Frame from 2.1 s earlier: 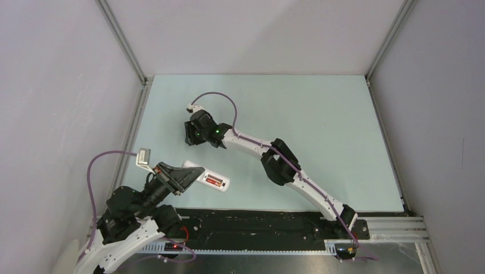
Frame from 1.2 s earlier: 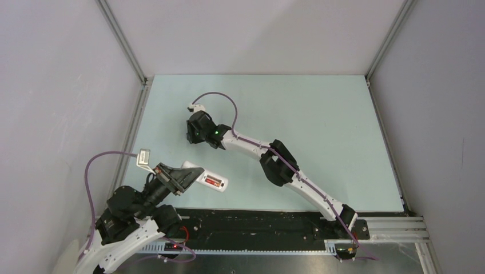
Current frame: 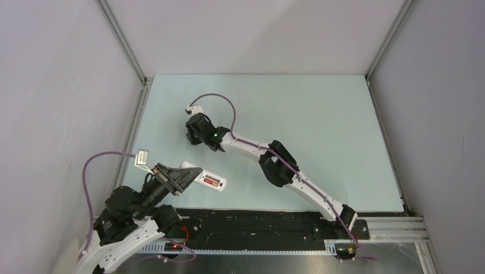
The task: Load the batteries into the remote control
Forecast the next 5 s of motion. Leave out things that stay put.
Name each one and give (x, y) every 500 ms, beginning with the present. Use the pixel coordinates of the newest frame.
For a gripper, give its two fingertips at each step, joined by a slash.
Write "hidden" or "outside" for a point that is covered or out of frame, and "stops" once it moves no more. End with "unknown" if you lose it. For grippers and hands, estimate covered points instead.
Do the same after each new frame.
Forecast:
white remote control: (203, 176) (203, 176) (202, 176) (200, 175) (198, 173) (197, 173) (197, 173) (201, 174) (213, 178) (222, 187) (219, 181)
blue battery: hidden hidden hidden hidden hidden hidden hidden hidden (260, 168) (267, 177) hidden
robot's left gripper: (200, 167)/(201, 167) (199, 167)/(199, 167) (198, 167)/(199, 167) (197, 166)/(198, 166) (194, 164)/(195, 164) (193, 163)/(194, 163) (193, 163)/(194, 163) (194, 163)/(195, 163) (216, 171)/(217, 173) (221, 179)/(221, 183) (221, 173)/(222, 176)
robot's right gripper: (189, 138)/(191, 138) (197, 143)/(199, 142) (226, 157)/(228, 156) (239, 172)/(244, 170) (237, 166)/(251, 160) (231, 161)/(239, 157) (233, 158)/(234, 157) (247, 169)/(247, 169) (265, 173)/(265, 173) (269, 179)/(269, 179) (260, 175)/(260, 175)

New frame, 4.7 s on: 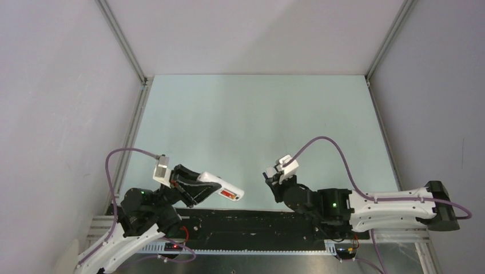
white remote control: (221, 186) (218, 179) (216, 177) (216, 177) (215, 176) (214, 175) (214, 175) (216, 176) (222, 178) (228, 180) (231, 180)
blue battery: (266, 177) hidden hidden hidden hidden hidden (263, 178) (263, 192) (257, 185) (251, 178) (243, 177)
robot's left gripper: (221, 179)/(221, 182) (218, 171)/(219, 174) (214, 168)/(215, 170) (213, 168)/(215, 170) (213, 168)/(215, 170) (212, 167)/(214, 169) (211, 167)/(213, 168) (212, 167)/(214, 168) (212, 168)/(214, 169) (226, 172)/(228, 172) (230, 171)/(231, 171)
robot's right gripper: (268, 179)/(268, 179) (254, 175)/(254, 175) (250, 182)/(254, 181) (247, 184)/(255, 181) (247, 183)/(253, 181) (251, 181)/(251, 181) (268, 175)/(268, 175) (264, 203)/(264, 203) (259, 201)/(259, 201) (252, 182)/(252, 182) (246, 177)/(246, 177)

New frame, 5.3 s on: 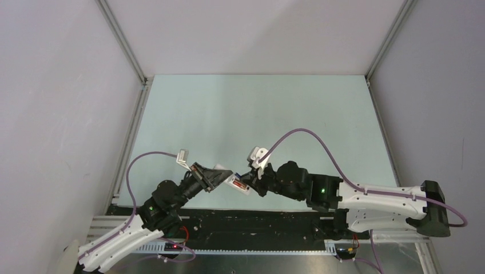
white remote control: (232, 179) (232, 179) (232, 179) (232, 180) (232, 180) (232, 180) (233, 179) (235, 182) (239, 187) (241, 189) (241, 190)
blue battery: (239, 177) (236, 178) (236, 178) (236, 178) (237, 179) (237, 180) (237, 181) (241, 184) (245, 189) hidden hidden
robot's left gripper: (231, 171)/(231, 170) (231, 171)/(231, 170) (230, 171)/(231, 170) (230, 171)/(231, 170) (230, 171)/(231, 171) (230, 171)/(231, 170) (231, 171)/(231, 170) (233, 173)/(234, 172) (237, 178)/(238, 177) stops
robot's right gripper: (241, 177)/(241, 177) (239, 178)/(239, 178) (238, 178)/(239, 177) (238, 180)/(240, 177) (238, 181)/(239, 178) (237, 182)/(238, 180) (237, 185)/(241, 177) (241, 181)/(244, 174) (239, 187)/(240, 183) (234, 190)/(234, 189) (236, 190)/(236, 189)

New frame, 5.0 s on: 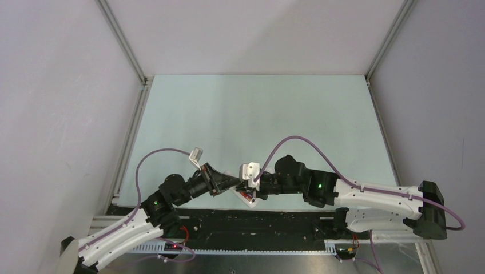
white remote control: (241, 190) (241, 190) (240, 190) (240, 189) (239, 188) (239, 187) (239, 187) (239, 186) (242, 190) (243, 200) (243, 203)
blue battery: hidden hidden (247, 194) (247, 194) (247, 193) (246, 191) (246, 190) (246, 189) (247, 193) (247, 204) (247, 207)
robot's left gripper: (240, 180)/(240, 179) (240, 180)/(240, 179) (239, 180)/(240, 180) (239, 180)/(240, 179) (238, 179)/(239, 178) (238, 178)/(239, 177) (238, 178)/(239, 177) (239, 177)/(239, 176) (241, 181)/(241, 180) (243, 190)/(244, 190) (243, 193)/(244, 193)
robot's right gripper: (236, 189)/(236, 188) (237, 190)/(238, 189) (238, 190)/(238, 190) (239, 192)/(239, 192) (239, 192)/(239, 192) (241, 194)/(241, 194) (243, 195)/(243, 195) (245, 200)/(244, 191) (252, 200)/(249, 184) (250, 207)/(245, 193) (244, 209)/(241, 198)

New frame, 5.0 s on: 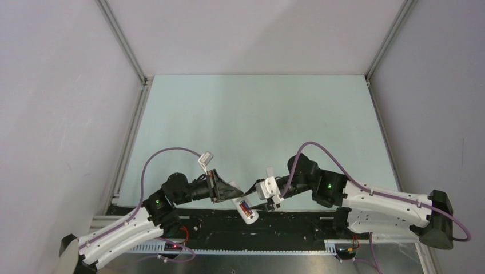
white remote control: (243, 203) (243, 203) (243, 203) (243, 203) (243, 203) (243, 204) (242, 204) (242, 205) (242, 205) (244, 200) (241, 192)
blue battery: (247, 207) (247, 207) (247, 208) (247, 208) (247, 209) (247, 210) (247, 210) (246, 210) (246, 210) (248, 204) (247, 196)
robot's left gripper: (243, 193)/(244, 193) (243, 193)/(244, 193) (243, 193)/(243, 193) (243, 193)/(243, 193) (242, 193)/(243, 193) (242, 194)/(243, 193) (242, 194)/(243, 193) (242, 195)/(243, 194) (242, 195)/(242, 194) (243, 190)/(243, 189) (239, 180)/(240, 180)
robot's right gripper: (245, 209)/(241, 197) (242, 208)/(240, 200) (242, 207)/(240, 200) (243, 205)/(241, 201) (243, 205)/(242, 202) (243, 206)/(242, 204) (243, 207)/(242, 205) (243, 207)/(242, 206) (242, 207)/(241, 206) (250, 213)/(247, 199) (249, 193)/(254, 181)

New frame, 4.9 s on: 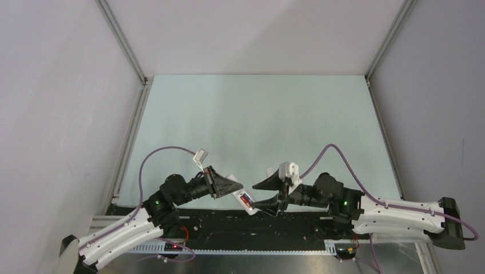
white remote control: (242, 195) (238, 184) (235, 177) (233, 176) (232, 176) (233, 177) (234, 178) (235, 181) (233, 184) stops
blue battery: (248, 199) (244, 188) (241, 180) (239, 179) (238, 179) (239, 180) (240, 181) (241, 184) (240, 187) stops
robot's left gripper: (242, 185)/(242, 185) (234, 171)/(234, 171) (232, 168)/(232, 167) (231, 167)/(231, 167) (230, 167)/(230, 166) (231, 168)/(231, 168) (231, 168)/(231, 168) (232, 171)/(232, 170) (230, 175)/(231, 174) (228, 177)/(229, 176) (228, 178)/(229, 177)
robot's right gripper: (250, 204)/(252, 188) (243, 189)/(253, 182) (239, 182)/(246, 180) (238, 179)/(241, 178) (238, 178)/(240, 178) (238, 179)/(242, 179) (239, 180)/(242, 180) (248, 176)/(258, 174) (272, 168)/(290, 170) (264, 177)/(280, 175) (264, 177)/(275, 175)

